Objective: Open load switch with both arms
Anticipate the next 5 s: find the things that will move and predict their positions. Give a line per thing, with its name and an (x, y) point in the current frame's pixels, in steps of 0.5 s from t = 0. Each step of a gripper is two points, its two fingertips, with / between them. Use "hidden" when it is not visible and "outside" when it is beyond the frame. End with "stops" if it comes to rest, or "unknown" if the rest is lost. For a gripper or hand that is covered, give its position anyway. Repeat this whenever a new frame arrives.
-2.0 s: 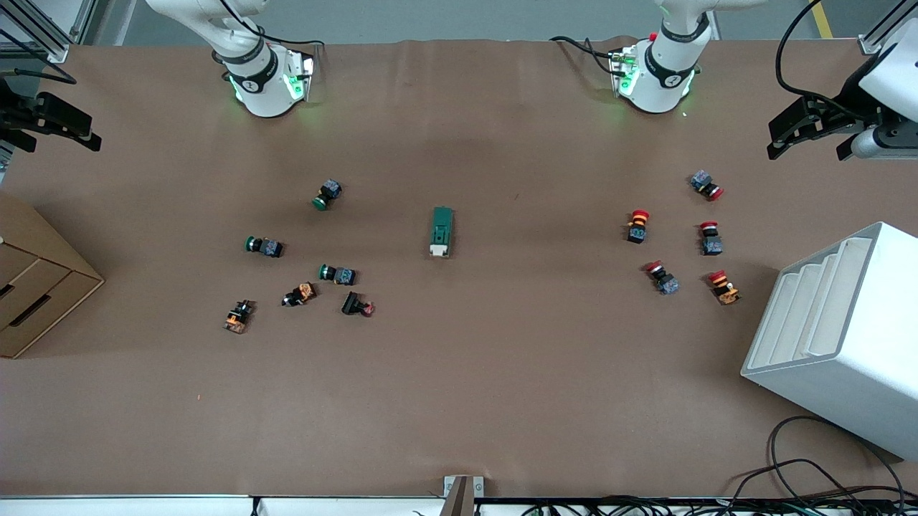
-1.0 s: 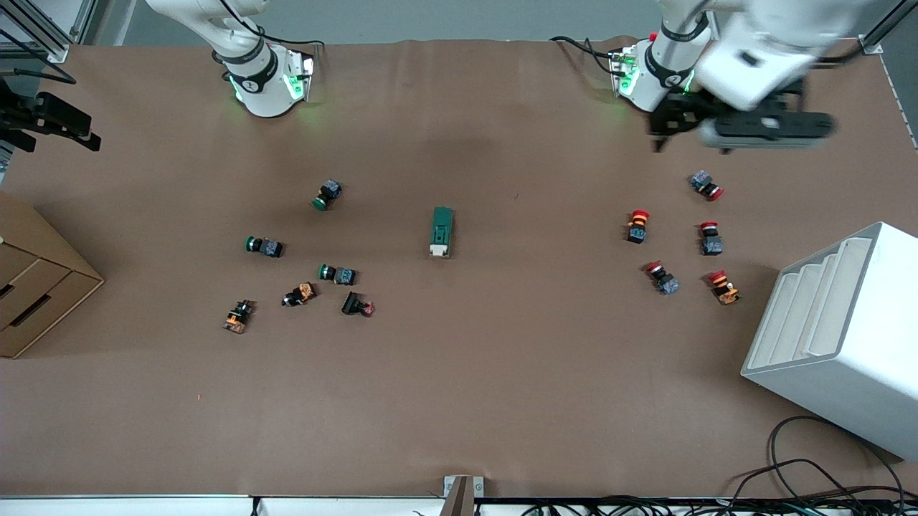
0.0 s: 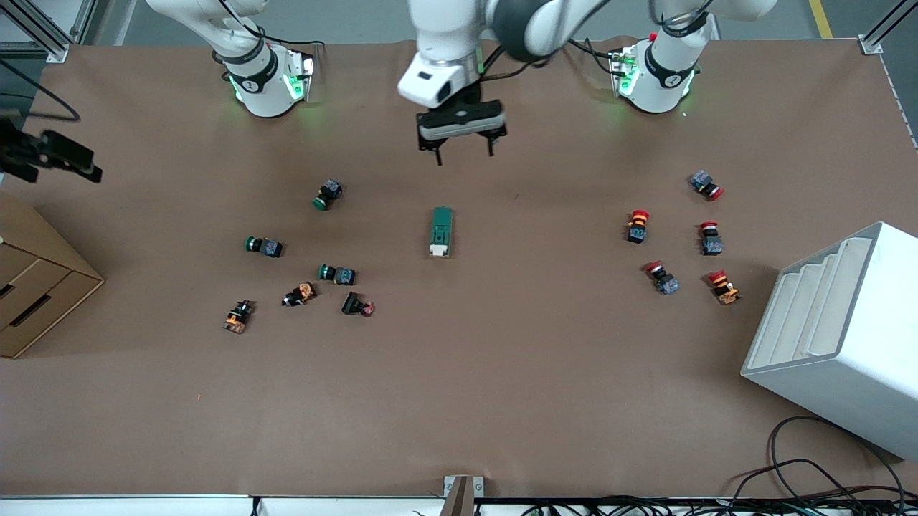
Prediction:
robot's left gripper: (441, 162)/(488, 154) (419, 175)/(457, 165) (427, 185)/(462, 179) (427, 190)/(461, 188) (429, 202)/(463, 202) (430, 212)/(464, 213) stops
robot's right gripper: (39, 177)/(98, 177) (100, 192)/(153, 204) (210, 208)/(253, 233) (290, 231)/(323, 263) (358, 234)/(380, 270) (411, 233)/(423, 269) (425, 228)/(435, 263) (429, 219)/(439, 255) (428, 216)/(438, 252) (426, 197)/(438, 232) (428, 185)/(440, 220)

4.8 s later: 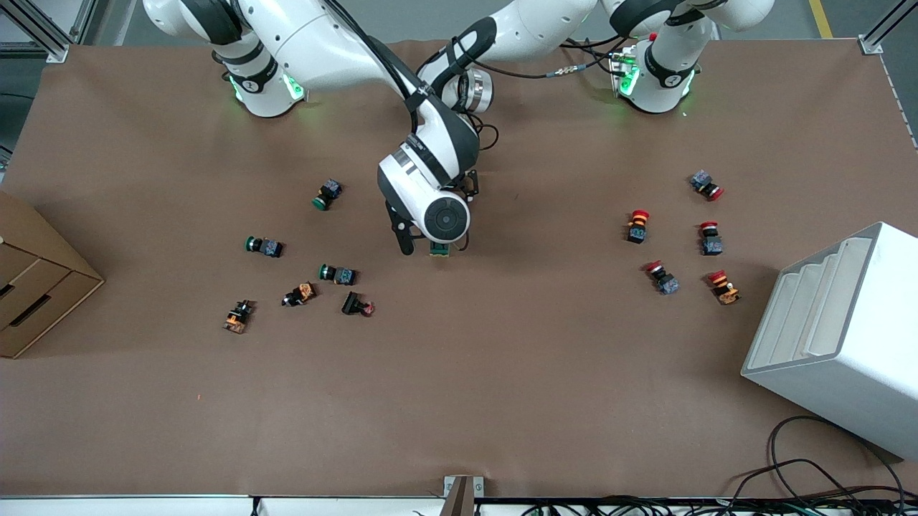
robot's left gripper: (430, 212)/(464, 213) (428, 211)/(462, 213) (427, 212)/(462, 213) (427, 212)/(462, 213) (423, 213)/(458, 214) (423, 213)/(457, 214) (418, 217)/(453, 213) (412, 232)/(449, 225) (427, 248)/(470, 239) (480, 262)/(532, 253) (531, 263)/(585, 254)
robot's right gripper: (427, 191)/(439, 226) (430, 181)/(442, 217) (430, 180)/(442, 214) (429, 180)/(442, 214) (427, 185)/(441, 219) (381, 224)/(407, 254) (282, 259)/(322, 280) (161, 275)/(211, 278) (94, 265)/(146, 263) (52, 249)/(110, 247) (36, 243)/(95, 243)

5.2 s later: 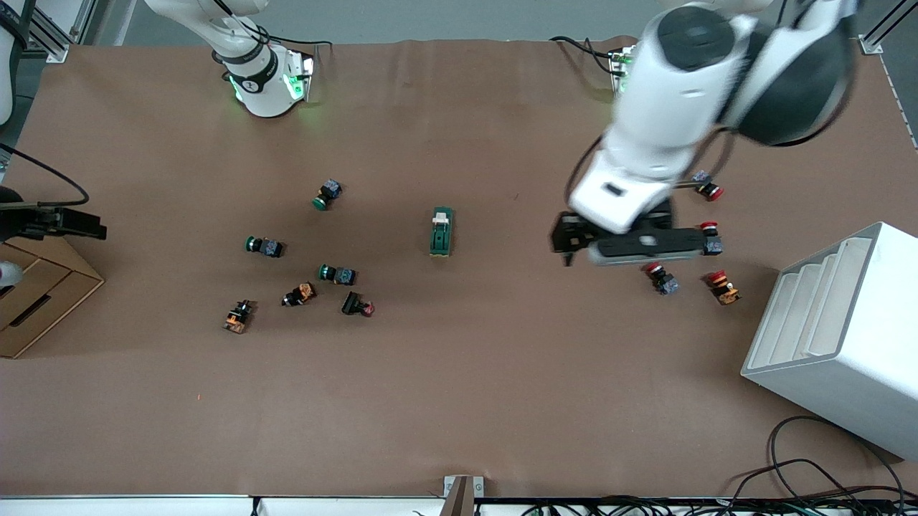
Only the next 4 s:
robot's left gripper: (570, 262)/(628, 258) (699, 236)/(761, 241) (747, 202)/(811, 208) (773, 172)/(838, 179) (773, 159)/(838, 167) (767, 148)/(830, 156) stops
robot's right gripper: (44, 233)/(102, 233) (35, 206)/(94, 206) (24, 191)/(85, 191) (21, 174)/(81, 175) (10, 155)/(71, 157) (23, 155)/(83, 155) stops

